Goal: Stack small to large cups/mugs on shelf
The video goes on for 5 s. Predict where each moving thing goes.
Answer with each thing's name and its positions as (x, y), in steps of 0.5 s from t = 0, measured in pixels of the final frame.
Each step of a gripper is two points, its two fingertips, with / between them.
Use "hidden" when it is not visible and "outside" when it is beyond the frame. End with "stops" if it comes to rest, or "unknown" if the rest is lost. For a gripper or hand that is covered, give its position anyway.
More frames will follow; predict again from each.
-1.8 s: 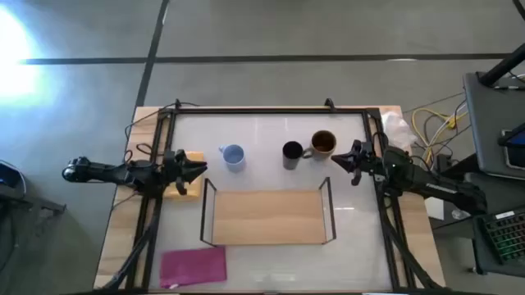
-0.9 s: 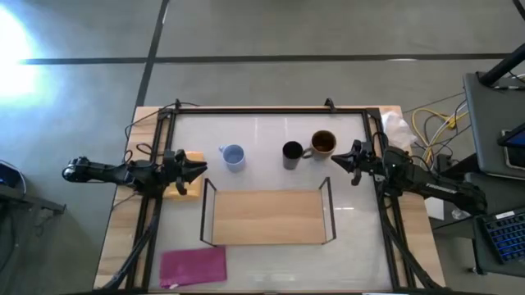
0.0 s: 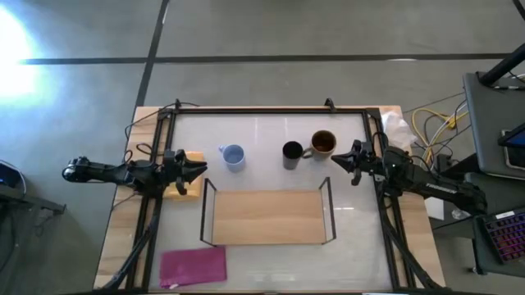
robot's right gripper: (330, 157)/(330, 157) (331, 157)/(331, 157) (358, 134)/(358, 134) (343, 124)/(345, 123) (340, 134)/(348, 133) (332, 146)/(340, 145) (336, 147)/(345, 150) (327, 147)/(335, 151) (327, 149)/(335, 153) (321, 144)/(329, 146) (296, 143)/(303, 139)

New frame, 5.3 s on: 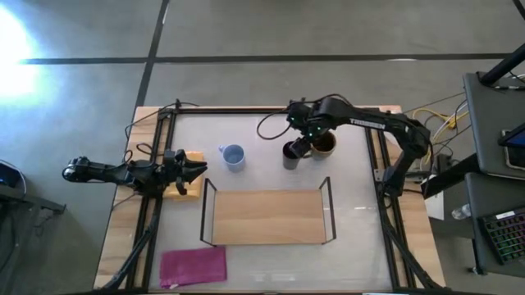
dark grey cup: (292, 155) (292, 155) (291, 156) (290, 161) (303, 185) (307, 208) (306, 215) (307, 211) stops
robot's right gripper: (301, 149)/(308, 142) (296, 149)/(301, 142) (295, 148)/(296, 146) (296, 150)/(296, 150) (310, 178)/(310, 178) (309, 194)/(309, 194) (308, 200)/(308, 200) (308, 198)/(308, 198) (307, 199)/(308, 199) (308, 199)/(308, 193) (316, 176)/(321, 171)

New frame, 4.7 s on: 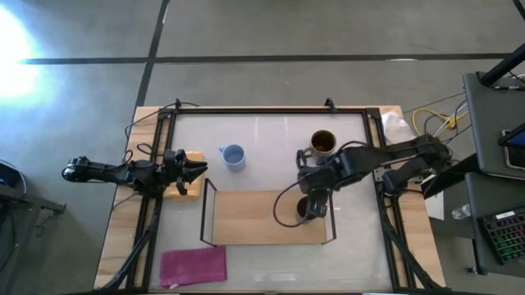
robot's right gripper: (310, 195)/(311, 189) (324, 167)/(330, 162) (327, 165)/(332, 162) (324, 138)/(328, 134) (338, 134)/(345, 131) (335, 141)/(345, 141) (329, 143)/(339, 147) (329, 147)/(338, 151) (330, 148)/(337, 151) (330, 146)/(335, 148) (329, 146)/(330, 147)

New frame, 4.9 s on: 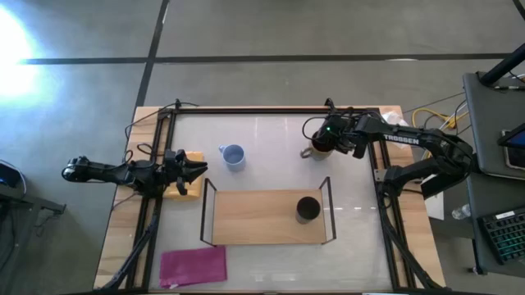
large brown mug: (322, 145) (305, 151) (288, 156) (274, 167) (270, 196) (273, 216) (274, 218) (274, 217) stops
robot's right gripper: (330, 147)/(332, 148) (319, 141)/(321, 141) (297, 131)/(298, 131) (283, 158)/(284, 157) (277, 185)/(278, 184) (277, 205)/(278, 204) (278, 207)/(279, 206) (278, 202)/(279, 201) (280, 203)/(281, 201) (279, 204)/(282, 200) (277, 202)/(282, 197)

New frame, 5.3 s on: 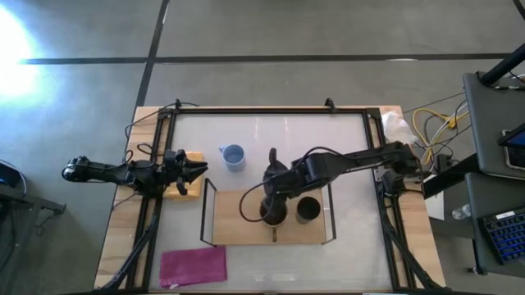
robot's left gripper: (207, 165)/(207, 168) (207, 164)/(207, 167) (179, 140)/(177, 142) (189, 139)/(190, 141) (208, 146)/(211, 149) (223, 133)/(225, 136) (228, 136)/(229, 140) (232, 142)/(233, 146) (232, 146)/(232, 150) (231, 147)/(232, 148) (229, 141)/(229, 141)
robot's right gripper: (272, 195)/(277, 189) (263, 180)/(268, 174) (262, 166)/(267, 162) (264, 159)/(270, 155) (290, 133)/(300, 129) (302, 137)/(313, 133) (301, 147)/(312, 144) stops

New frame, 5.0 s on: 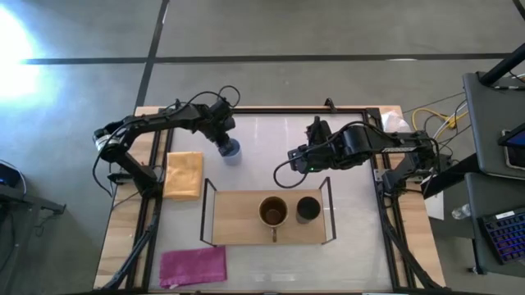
robot's left gripper: (229, 141)/(229, 141) (225, 139)/(225, 139) (223, 134)/(227, 137) (215, 131)/(219, 135) (217, 136)/(218, 137) (226, 134)/(227, 135) (225, 142)/(226, 143) (224, 155)/(225, 156) (230, 156)/(231, 157) (230, 157)/(230, 158) (233, 159)/(234, 160)
robot's right gripper: (301, 150)/(312, 146) (302, 150)/(313, 147) (302, 151)/(313, 147) (302, 152)/(313, 149) (291, 157)/(297, 155) (265, 160)/(266, 160) (261, 165)/(261, 165) (262, 160)/(262, 160) (265, 160)/(265, 160) (261, 156)/(261, 156) (260, 158)/(260, 158)

